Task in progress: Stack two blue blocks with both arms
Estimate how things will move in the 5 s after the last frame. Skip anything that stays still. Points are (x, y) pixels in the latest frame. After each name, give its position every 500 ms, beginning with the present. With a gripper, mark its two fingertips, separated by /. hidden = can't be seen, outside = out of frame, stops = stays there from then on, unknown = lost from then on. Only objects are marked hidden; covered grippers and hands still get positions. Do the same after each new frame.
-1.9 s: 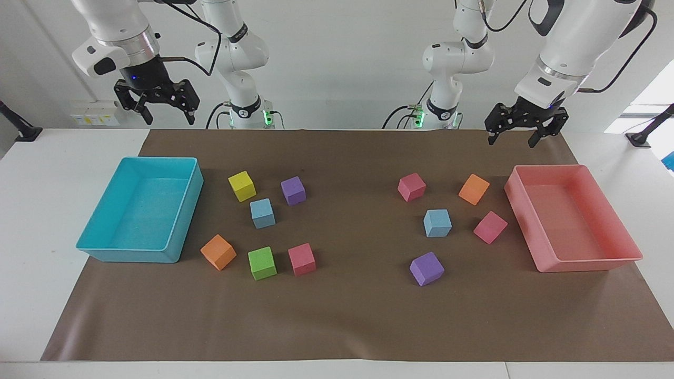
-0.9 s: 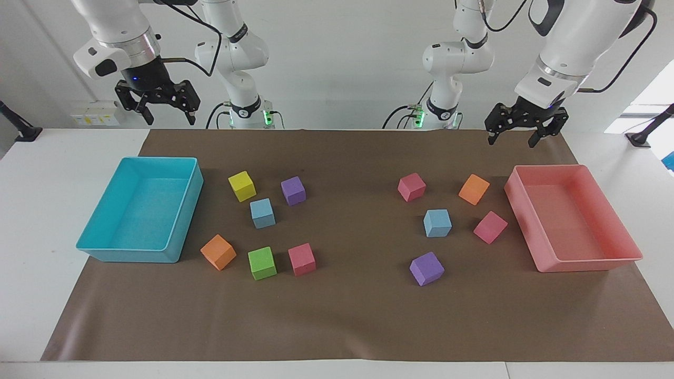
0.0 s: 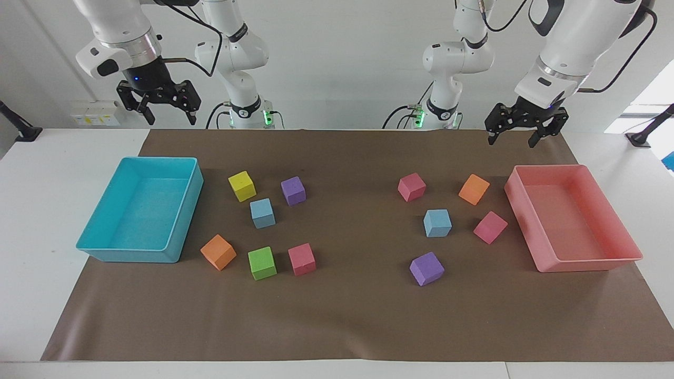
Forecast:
robot's right gripper: (154, 122)/(192, 122) (153, 122)/(191, 122) (153, 122)/(191, 122) (153, 122)/(191, 122) (153, 122)/(191, 122) (167, 143)/(205, 143) (204, 179)/(239, 177) (229, 209)/(262, 206) (244, 220)/(274, 214) (248, 221)/(276, 214) (249, 223)/(277, 217)

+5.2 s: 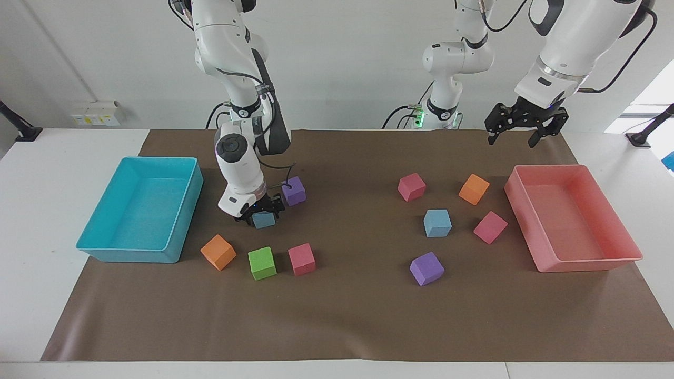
blue block: (262, 213) (261, 214) (259, 209) (255, 199) (293, 196) (337, 203) (354, 206) stops
robot's left gripper: (494, 142)/(531, 144) (494, 142)/(531, 144) (494, 142)/(531, 144) (494, 142)/(531, 144) (498, 142)/(535, 144) (492, 141)/(530, 143) (491, 140)/(530, 143) (478, 138)/(516, 142) (470, 143)/(508, 148) (448, 170)/(484, 176) (429, 206)/(460, 210)
robot's right gripper: (249, 223)/(276, 217) (255, 224)/(272, 220) (252, 221)/(269, 217) (249, 207)/(267, 203) (287, 204)/(305, 202) (329, 212)/(346, 211) (344, 216)/(361, 215) stops

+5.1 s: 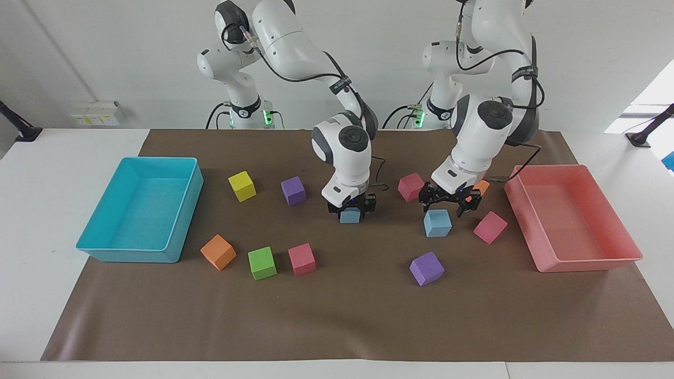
blue block: (437, 223) (437, 223) (437, 223) (437, 223) (436, 223) (430, 218) (408, 205) (372, 190) (362, 188) (358, 188) (354, 190)
robot's left gripper: (427, 212)/(458, 216) (425, 223)/(455, 226) (423, 224)/(452, 224) (423, 223)/(451, 223) (425, 223)/(445, 223) (427, 223)/(444, 224) (391, 200)/(409, 200) (361, 188)/(380, 190) (352, 187)/(371, 188) (349, 188)/(367, 189) (344, 190)/(362, 190)
robot's right gripper: (340, 218)/(362, 218) (337, 217)/(365, 216) (335, 210)/(365, 209) (321, 201)/(352, 196) (304, 207)/(332, 197) (304, 211)/(319, 205) (319, 207)/(319, 207) (326, 207)/(326, 207) stops

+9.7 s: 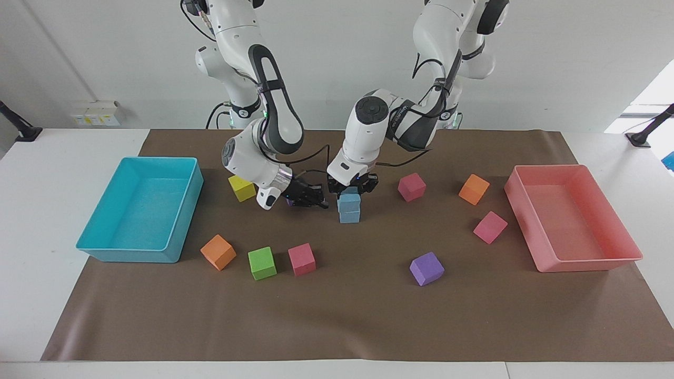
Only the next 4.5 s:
robot's left gripper: (339, 198)/(357, 198) (340, 198)/(357, 198) (340, 198)/(357, 198) (339, 198)/(358, 198) (334, 196)/(362, 196) (337, 178)/(368, 179) (398, 160)/(432, 165) (442, 148)/(478, 155) (454, 122)/(493, 128) (450, 112)/(488, 119)
robot's right gripper: (327, 207)/(327, 207) (327, 207)/(327, 207) (327, 207)/(327, 207) (327, 207)/(327, 207) (327, 207)/(327, 207) (326, 207)/(326, 207) (322, 211)/(322, 211) (306, 222)/(314, 217) (255, 231)/(282, 220) (229, 218)/(260, 211)

